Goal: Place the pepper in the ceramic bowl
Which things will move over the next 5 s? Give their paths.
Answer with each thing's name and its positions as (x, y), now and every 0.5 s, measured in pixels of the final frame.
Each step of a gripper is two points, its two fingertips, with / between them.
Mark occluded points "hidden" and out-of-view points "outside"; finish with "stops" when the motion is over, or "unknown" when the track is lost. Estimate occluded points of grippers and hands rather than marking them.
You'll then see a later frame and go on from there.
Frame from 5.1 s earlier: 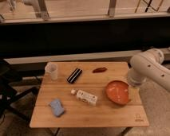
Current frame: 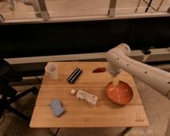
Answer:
robot's right gripper: (115, 86)/(107, 71) (114, 85)/(106, 71) (113, 84)/(105, 70) (112, 83)/(104, 70) (111, 82)/(103, 69) (110, 81)/(101, 68) (110, 80)/(101, 68) (109, 80)/(100, 68) (109, 79)/(99, 69) (107, 80)/(97, 69) (106, 80)/(95, 70)

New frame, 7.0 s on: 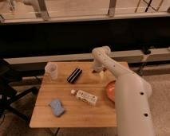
robot's right gripper: (100, 81)/(90, 72) (99, 82)/(89, 73) (99, 81)/(89, 72) (100, 81)/(90, 71) (101, 80)/(92, 69) (101, 79)/(93, 68) (101, 79)/(94, 67) (101, 79)/(96, 67) (101, 79)/(98, 66) (100, 78)/(98, 66) (99, 77)/(98, 65)

